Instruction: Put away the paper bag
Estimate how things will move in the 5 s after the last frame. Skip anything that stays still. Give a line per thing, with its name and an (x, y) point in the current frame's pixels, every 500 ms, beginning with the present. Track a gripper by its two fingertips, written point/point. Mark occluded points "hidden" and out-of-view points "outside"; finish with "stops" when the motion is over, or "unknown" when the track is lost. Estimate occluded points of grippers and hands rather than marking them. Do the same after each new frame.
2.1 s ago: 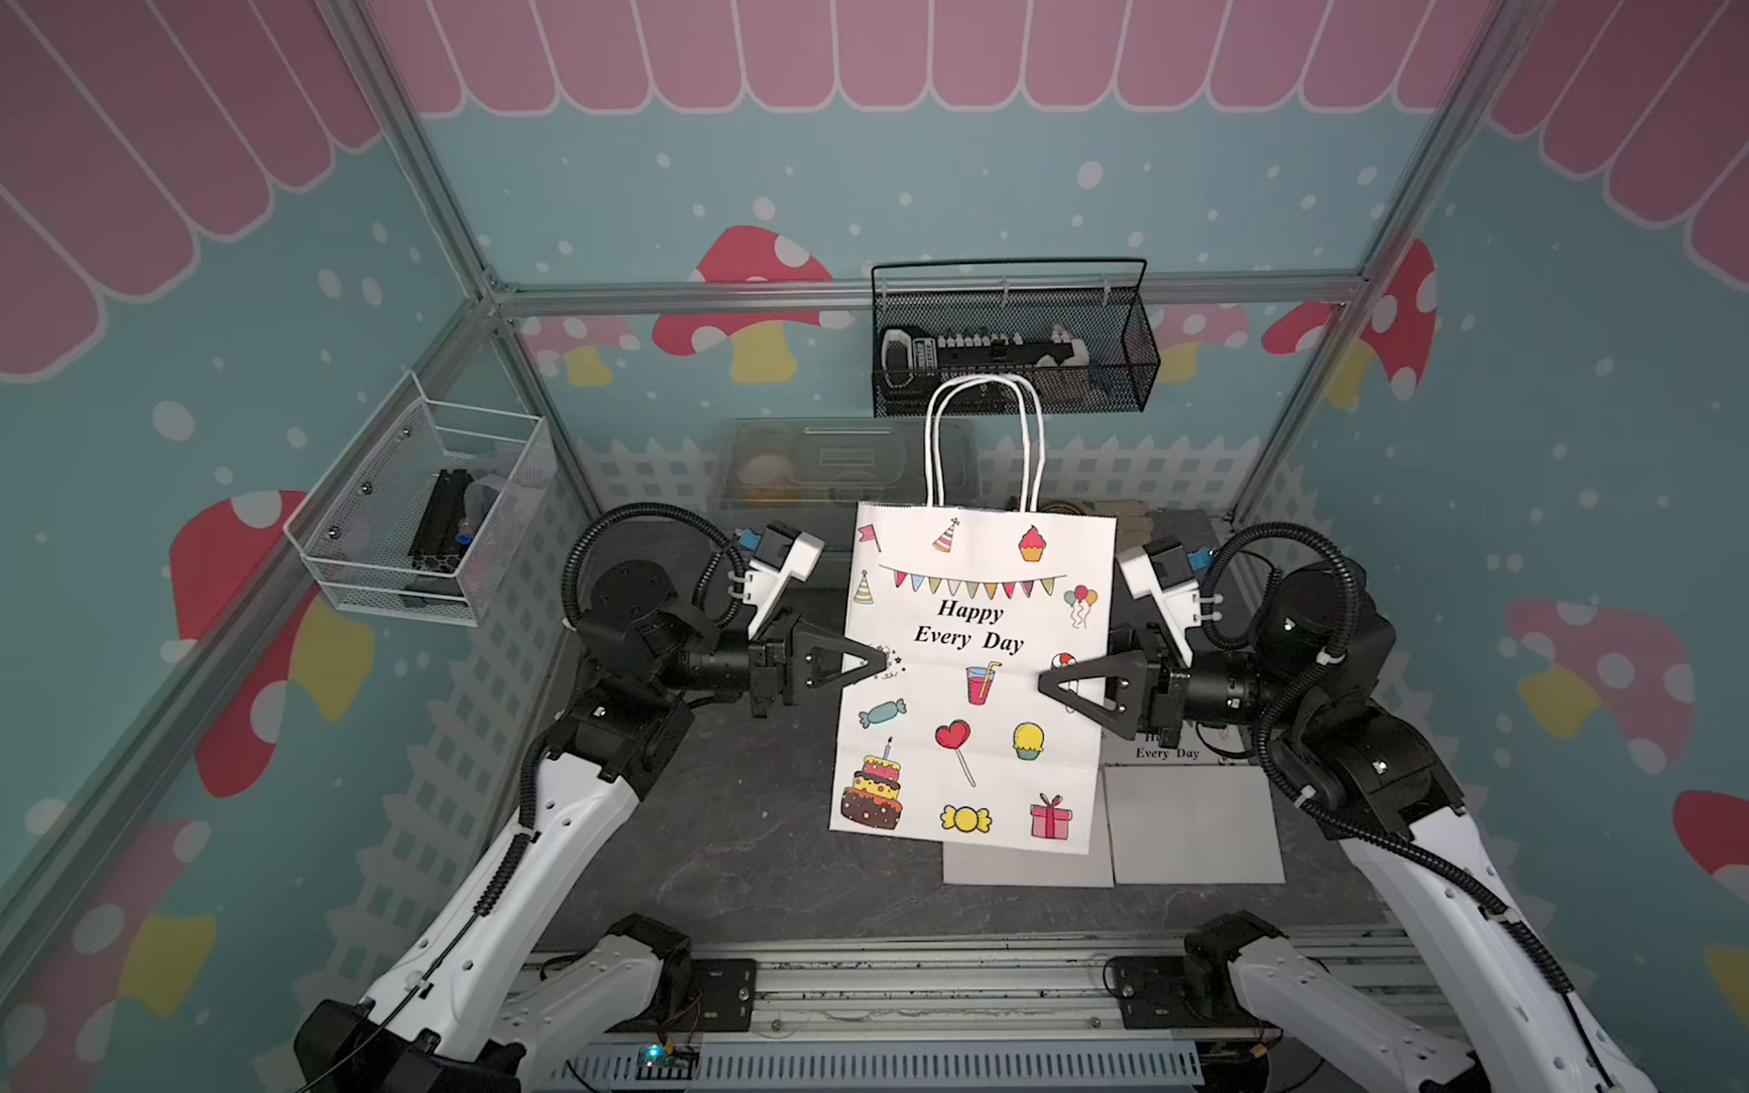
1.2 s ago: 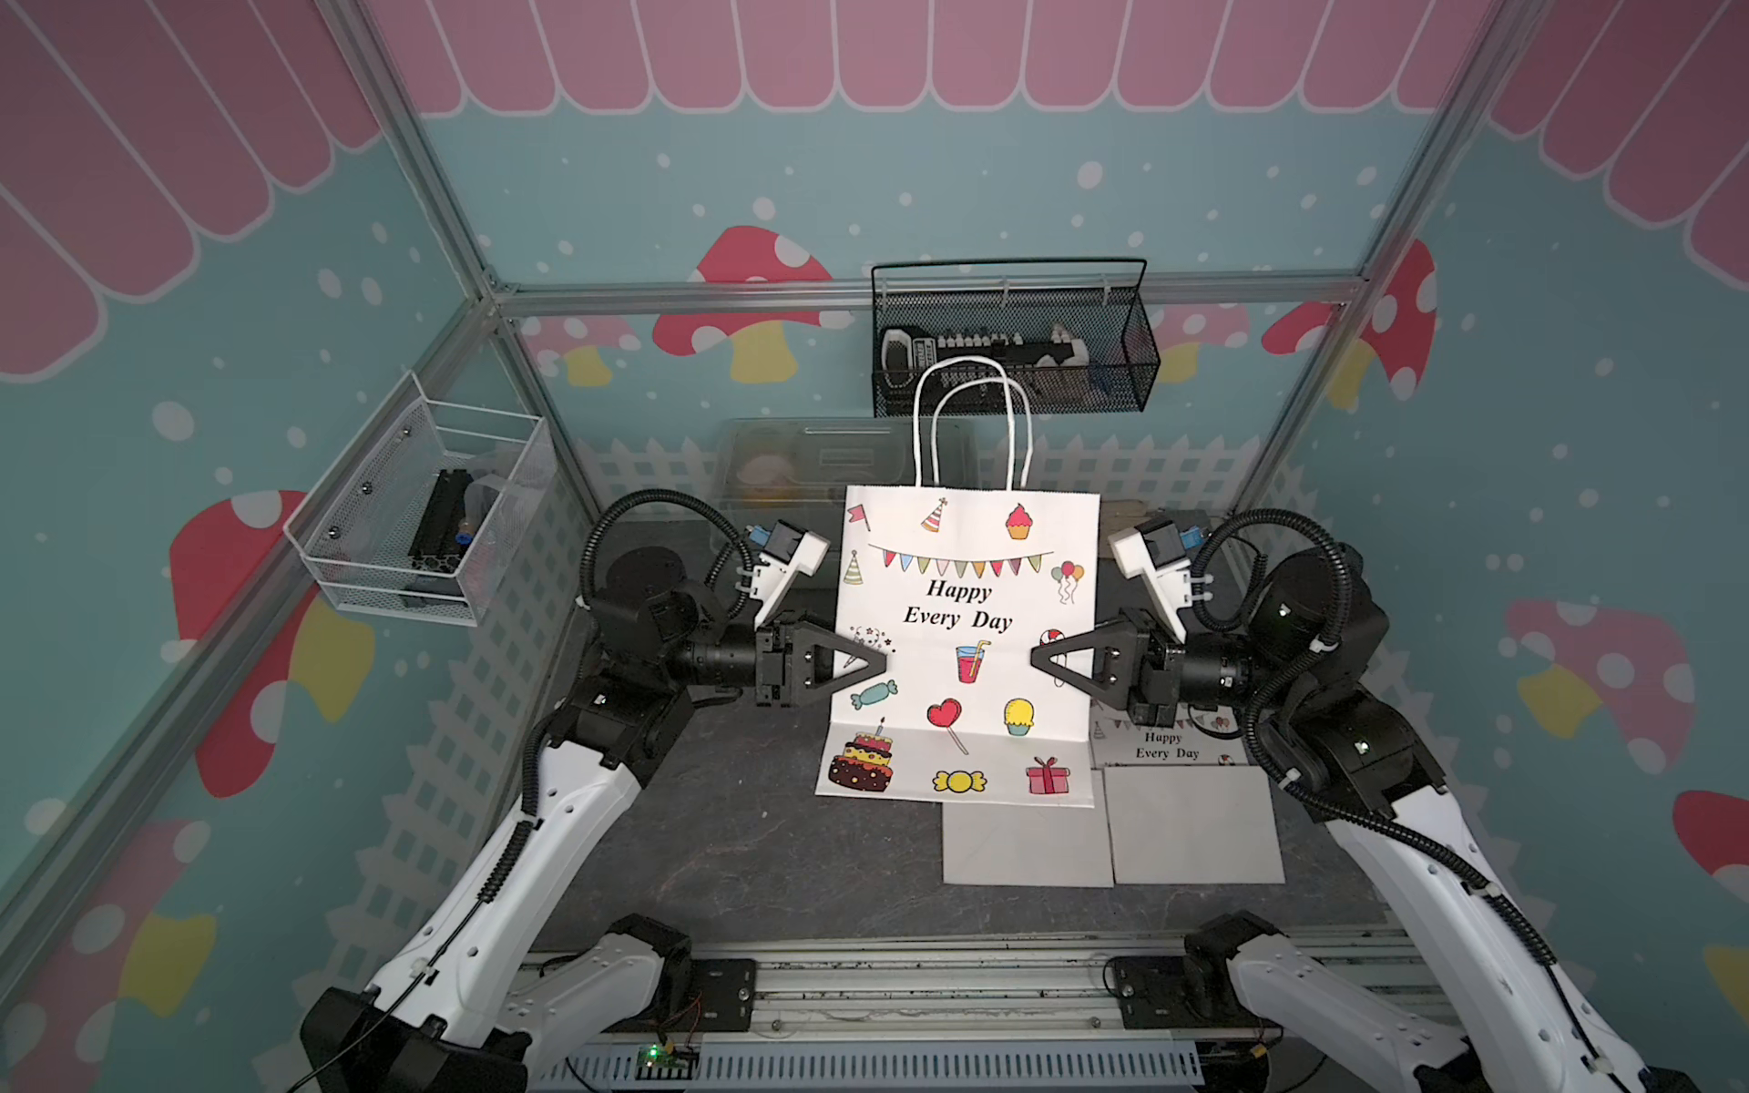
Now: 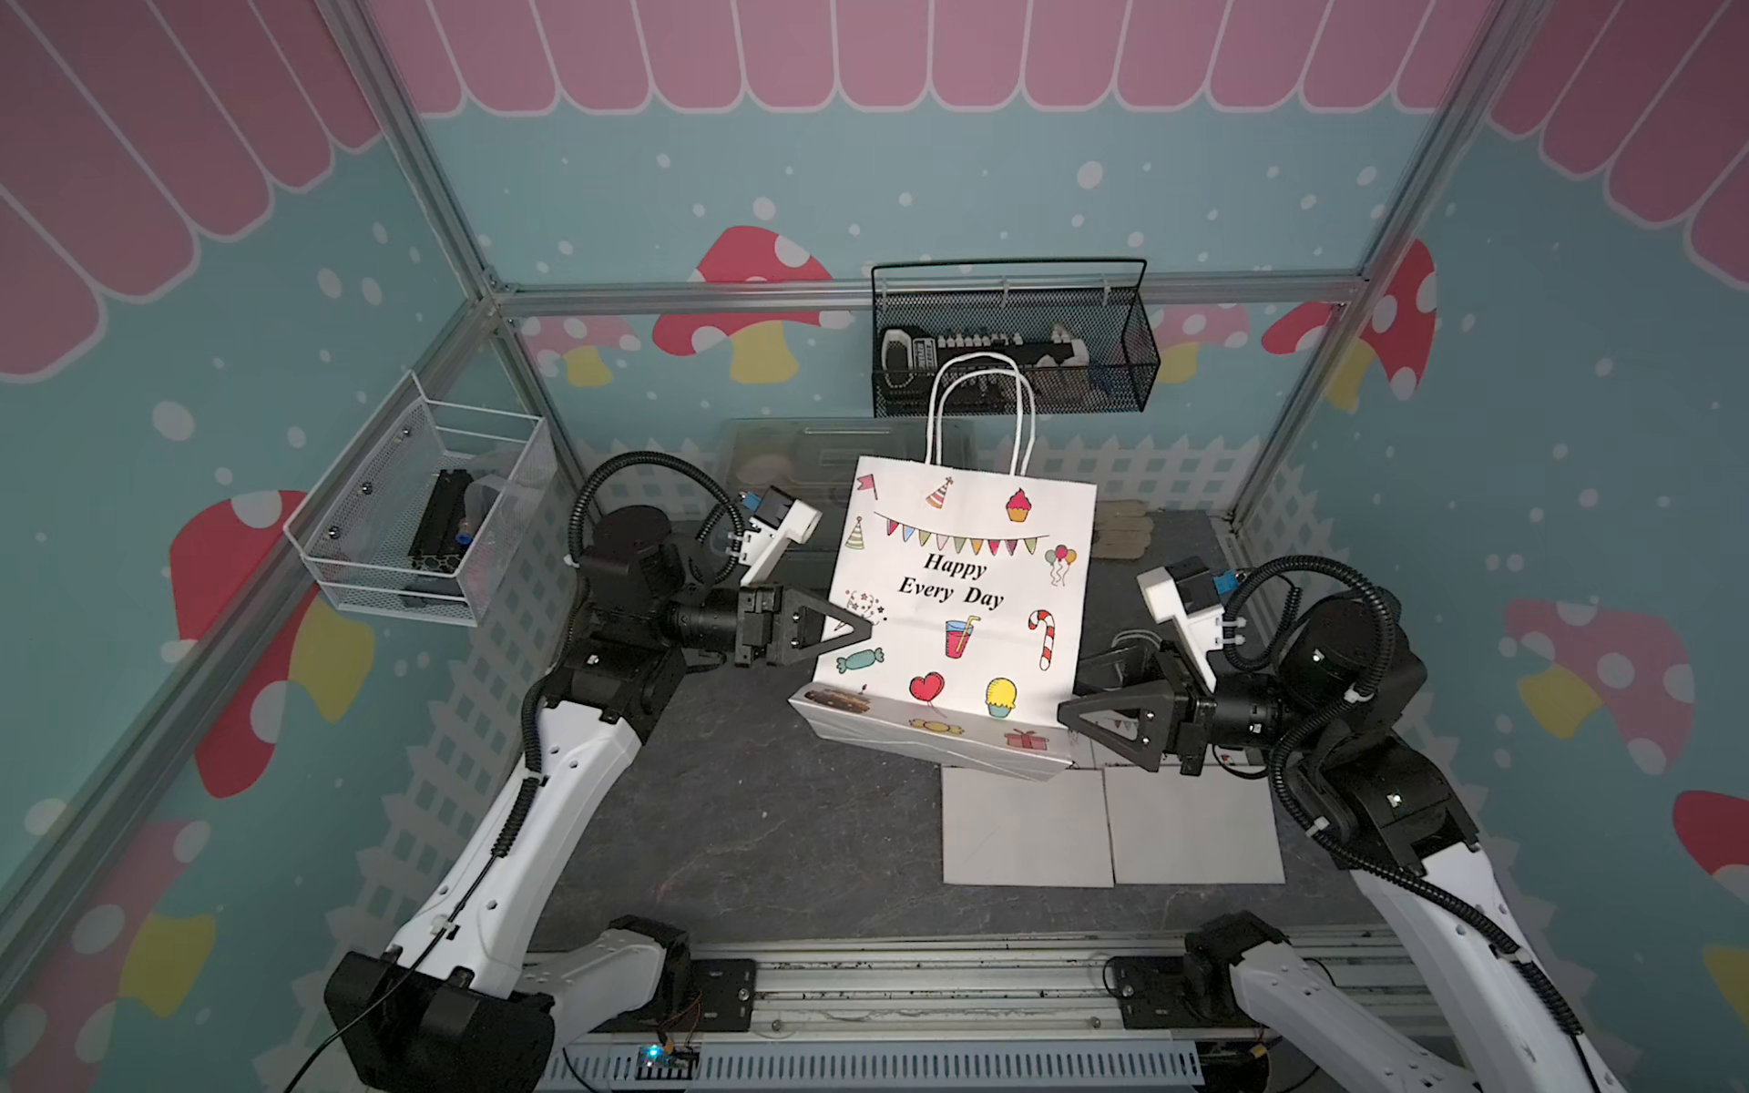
white printed paper bag: (954, 604) (957, 598) (958, 591) (937, 601) (935, 601) (937, 598) (937, 628) (936, 641) (936, 639) (929, 625) (915, 609)
robot's left gripper: (868, 631)/(868, 631) (869, 630)/(866, 633) (863, 651)/(856, 661) (854, 669)/(851, 676) (855, 671)/(854, 672) (859, 661)/(858, 664) (858, 651)/(858, 654) (856, 653)/(855, 664) (869, 633)/(868, 634) (865, 604)/(865, 604) (854, 579)/(854, 579)
robot's right gripper: (1060, 710)/(1053, 678) (1049, 686)/(1048, 683) (1051, 676)/(1050, 673) (1046, 676)/(1045, 674) (1031, 628)/(1022, 611) (1001, 590)/(996, 581) (980, 593)/(980, 592) (979, 581)/(978, 579) (976, 589)/(975, 586) (995, 635)/(991, 622) (1008, 649)/(1004, 617)

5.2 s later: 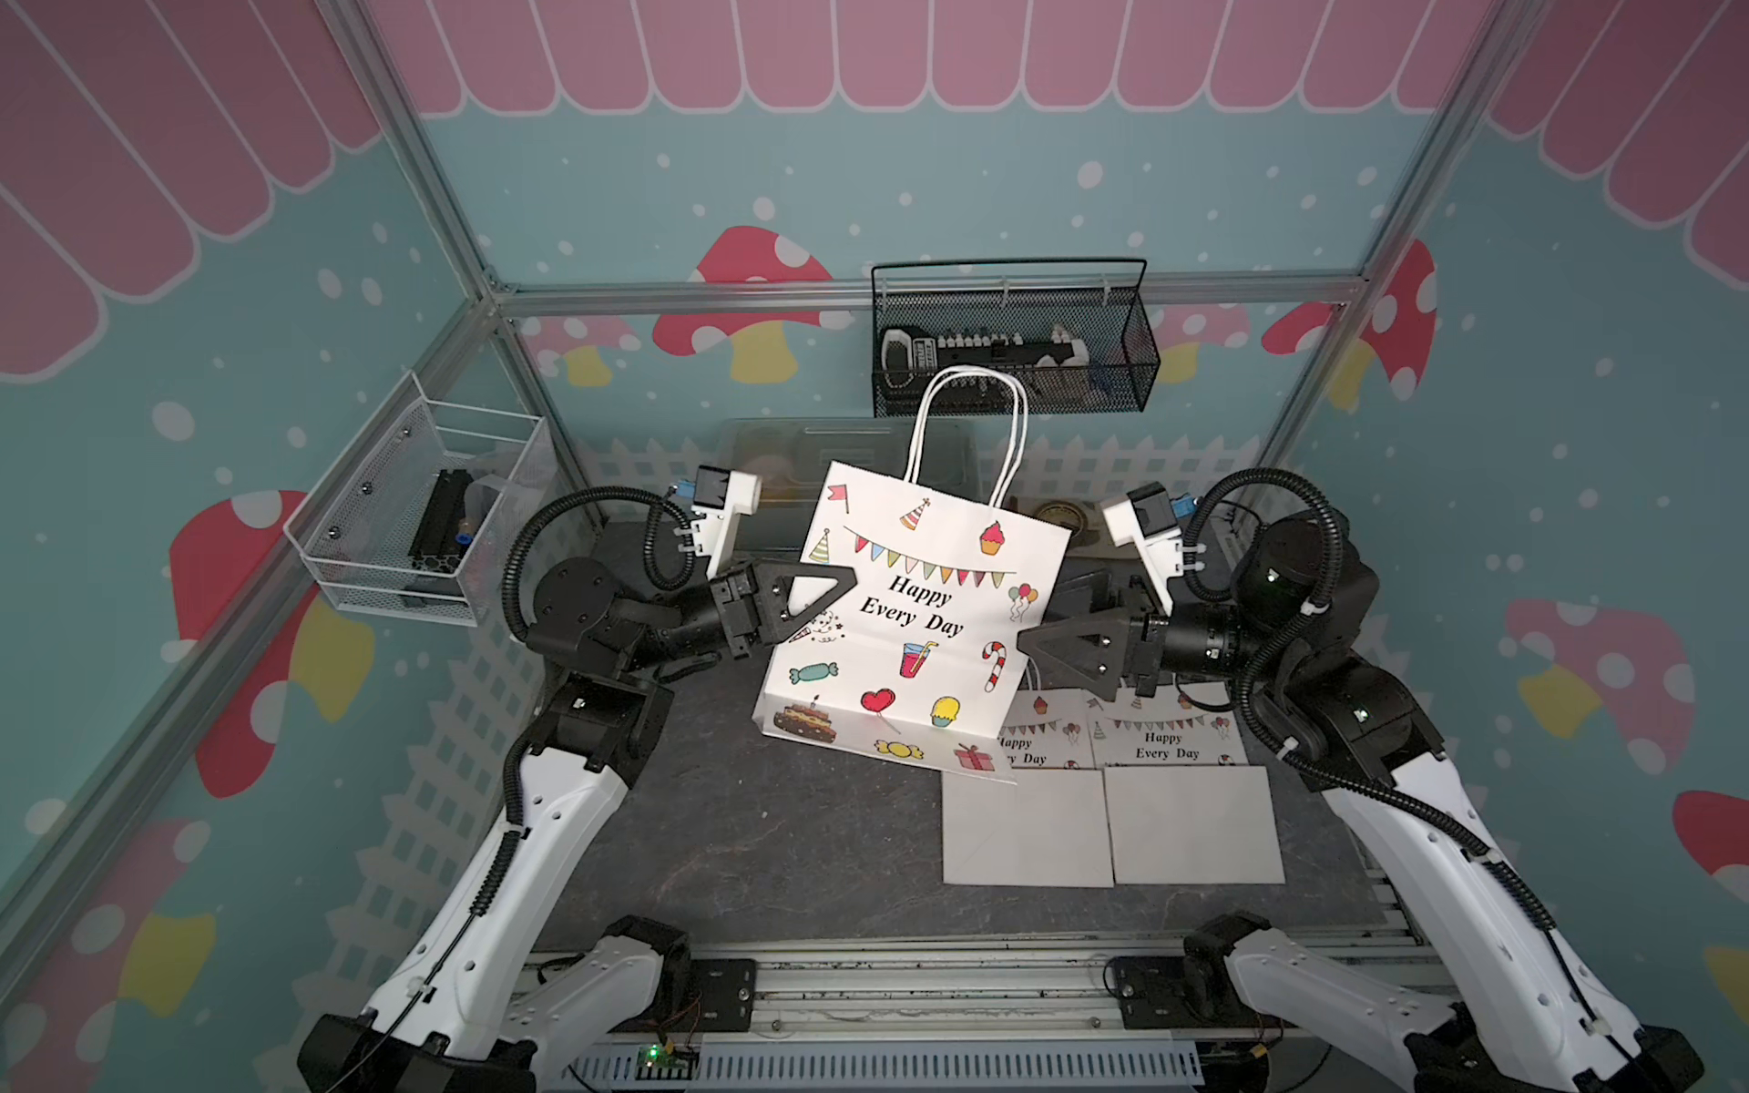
white printed paper bag: (910, 604) (906, 576) (905, 541) (926, 519) (927, 540) (932, 528) (937, 515) (936, 526) (935, 540) (948, 541) (948, 536)
robot's left gripper: (852, 577)/(852, 577) (836, 536)/(836, 536) (827, 521)/(827, 520) (843, 569)/(839, 574) (856, 609)/(856, 610) (862, 594)/(862, 594) (864, 570)/(863, 570) (858, 561)/(858, 561) (861, 563)/(861, 563) (874, 586)/(872, 588) (858, 579)/(843, 606)
robot's right gripper: (1021, 639)/(1022, 603) (997, 614)/(994, 601) (983, 590)/(983, 588) (1010, 564)/(1009, 562) (1012, 579)/(1010, 578) (1056, 625)/(1024, 577) (1060, 654)/(1032, 593) (1060, 663)/(1032, 595) (1033, 624)/(1024, 583) (1025, 590)/(1024, 578) (1028, 583)/(1028, 580)

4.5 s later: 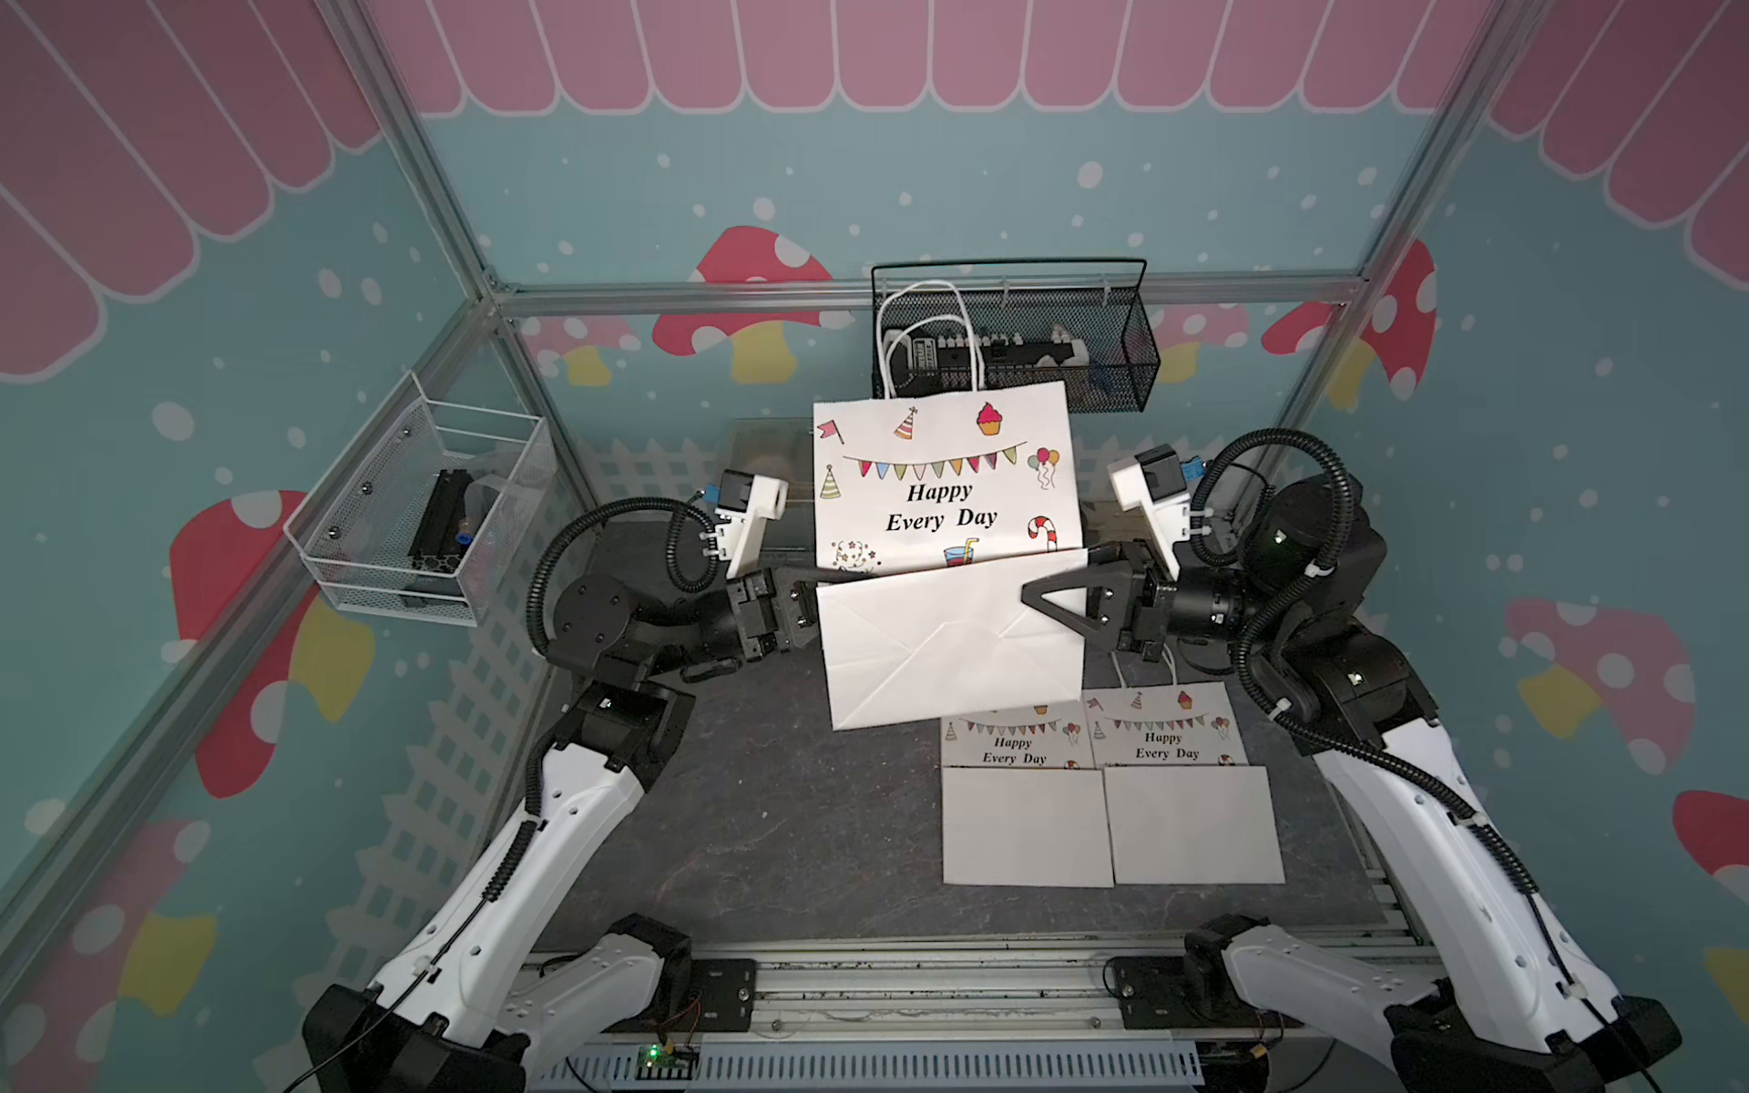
white printed paper bag: (948, 541) (948, 536) (951, 534) (944, 537) (944, 540) (940, 536) (938, 553) (935, 566) (931, 573) (907, 609) (862, 676)
robot's left gripper: (875, 585)/(874, 586) (858, 580)/(845, 606) (867, 590)/(868, 606) (876, 607)/(877, 609) (878, 609)/(879, 610) (878, 607)/(878, 607) (873, 590)/(882, 600) (873, 585)/(876, 588) (873, 608)/(876, 610) (867, 632)/(868, 632) (828, 692)/(830, 693)
robot's right gripper: (1025, 591)/(1024, 578) (1028, 583)/(1028, 580) (1033, 586)/(1032, 584) (1021, 591)/(1020, 589) (1022, 594)/(1019, 578) (1008, 560)/(1008, 556) (1007, 583)/(1006, 581) (995, 593)/(995, 591) (991, 594)/(992, 592) (991, 617)/(1001, 599) (1017, 618)/(1060, 581)

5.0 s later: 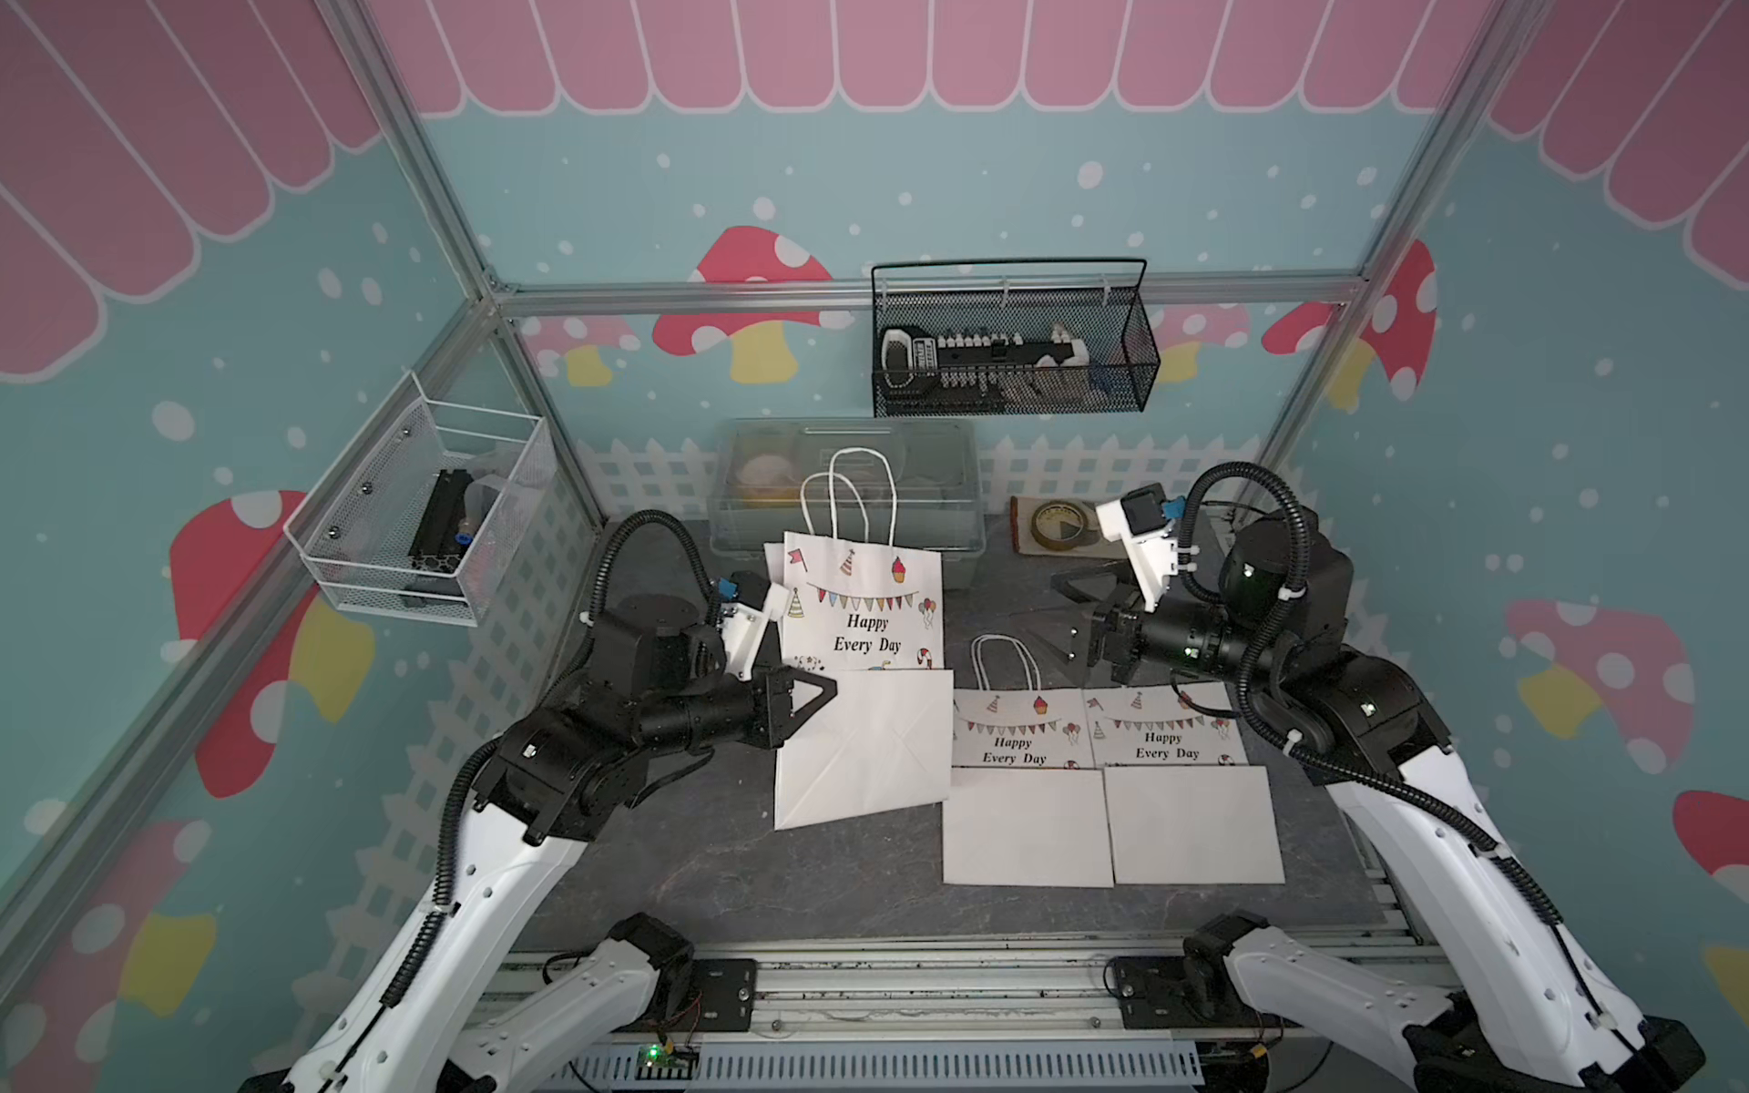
white printed paper bag: (864, 672) (842, 727) (861, 762) (866, 769) stops
robot's left gripper: (830, 689)/(832, 689) (818, 734)/(820, 734) (839, 767)/(840, 767) (829, 778)/(831, 777) (822, 780)/(824, 780) (825, 777)/(826, 777) (822, 781)/(832, 779) (805, 781)/(834, 778) (772, 779)/(831, 774) (726, 701)/(797, 699) (651, 641)/(734, 641)
robot's right gripper: (1013, 619)/(1053, 582) (1054, 623)/(1118, 590) (1050, 650)/(1114, 616) (1053, 668)/(1117, 629) (1059, 686)/(1122, 646) (1060, 699)/(1122, 658) (1059, 699)/(1121, 658) (1059, 700)/(1121, 659) (1059, 701)/(1121, 660) (1063, 700)/(1126, 659) (1087, 661)/(1164, 627)

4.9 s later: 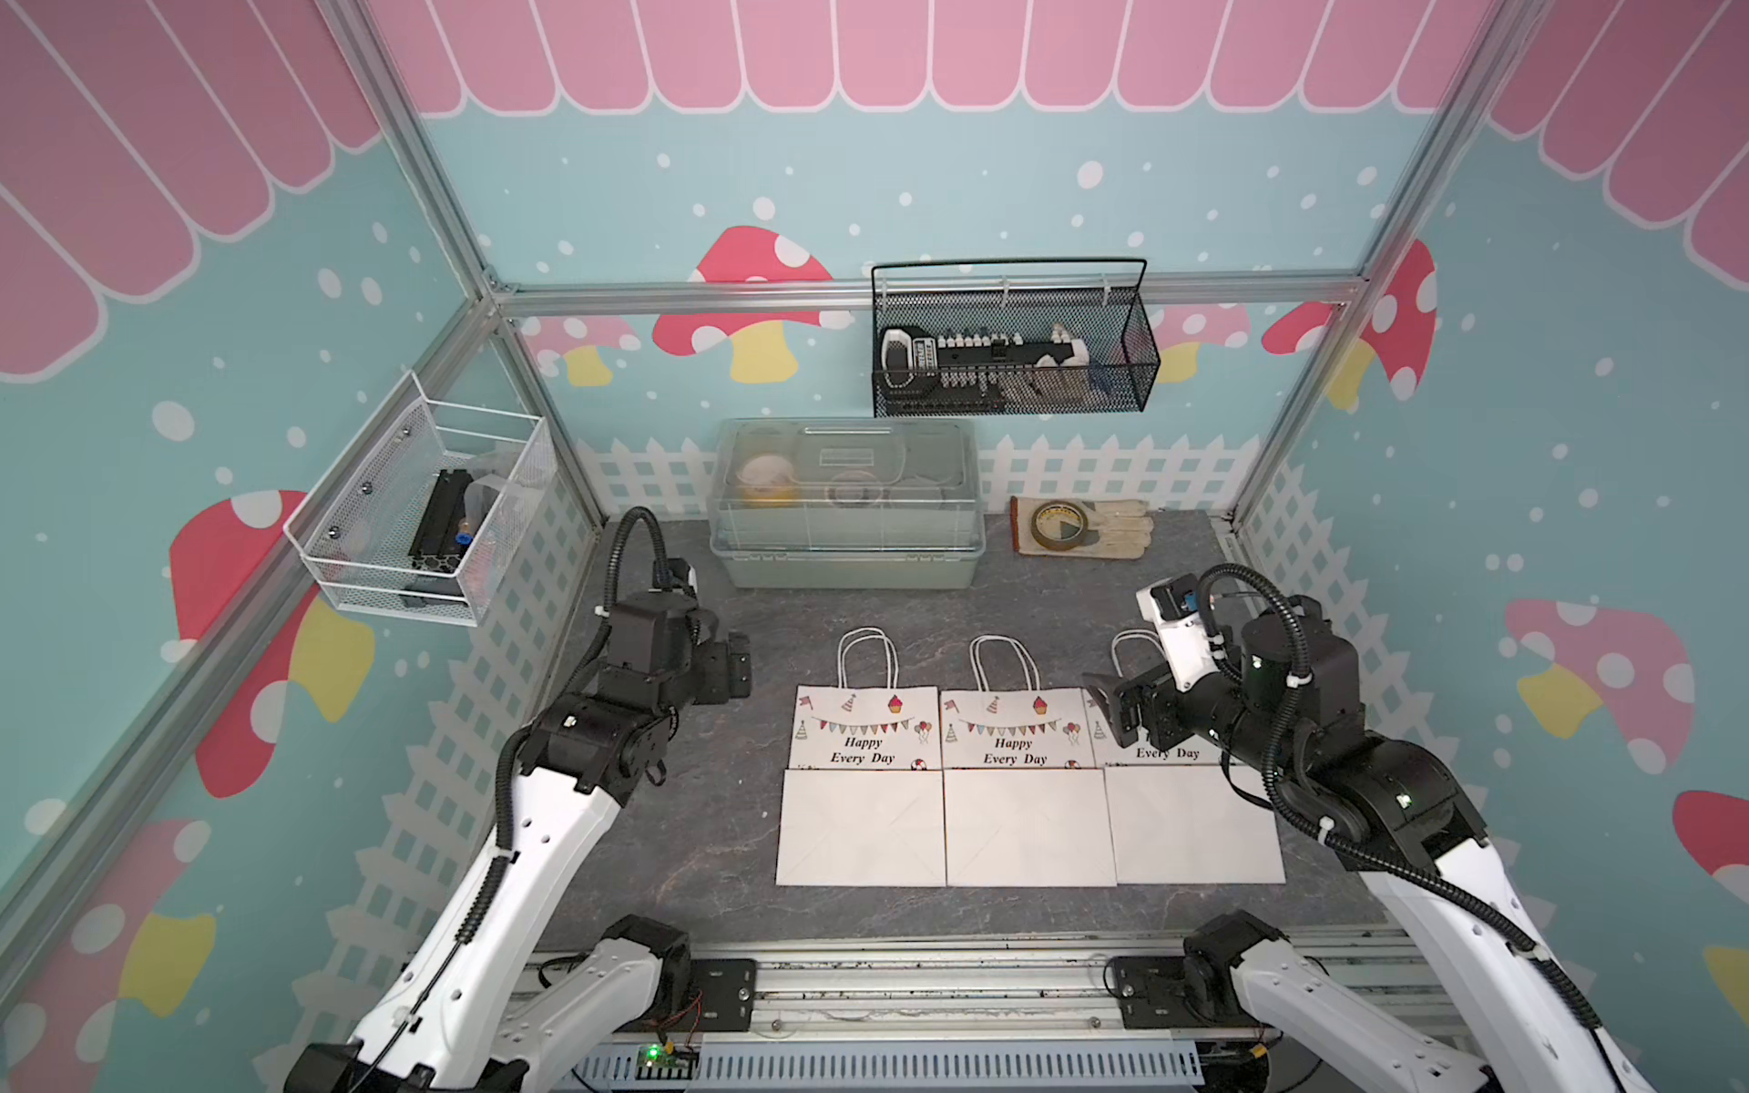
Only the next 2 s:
robot's right gripper: (1084, 676)/(1159, 637) (1113, 651)/(1194, 630) (1134, 662)/(1211, 653) (1123, 672)/(1196, 668) (1117, 669)/(1188, 665)

